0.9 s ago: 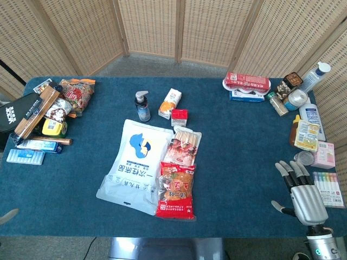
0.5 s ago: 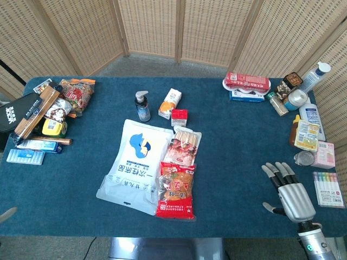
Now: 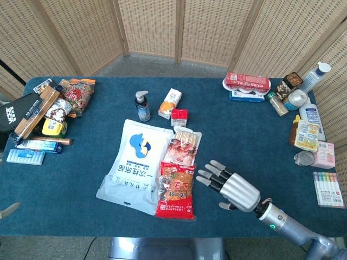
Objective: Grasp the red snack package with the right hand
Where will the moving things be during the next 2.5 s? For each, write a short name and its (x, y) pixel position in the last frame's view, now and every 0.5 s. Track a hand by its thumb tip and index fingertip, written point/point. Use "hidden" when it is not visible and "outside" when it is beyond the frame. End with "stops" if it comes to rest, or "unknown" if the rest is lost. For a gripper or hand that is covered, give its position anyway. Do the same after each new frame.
red snack package: (176, 191) (176, 191) (176, 191) (175, 192) (179, 192) (180, 182)
right robot hand: (220, 205)/(196, 178) (201, 208)/(170, 192) (189, 202)/(162, 192) (184, 202)/(159, 196) (184, 202)/(164, 198) (184, 195)/(166, 191)

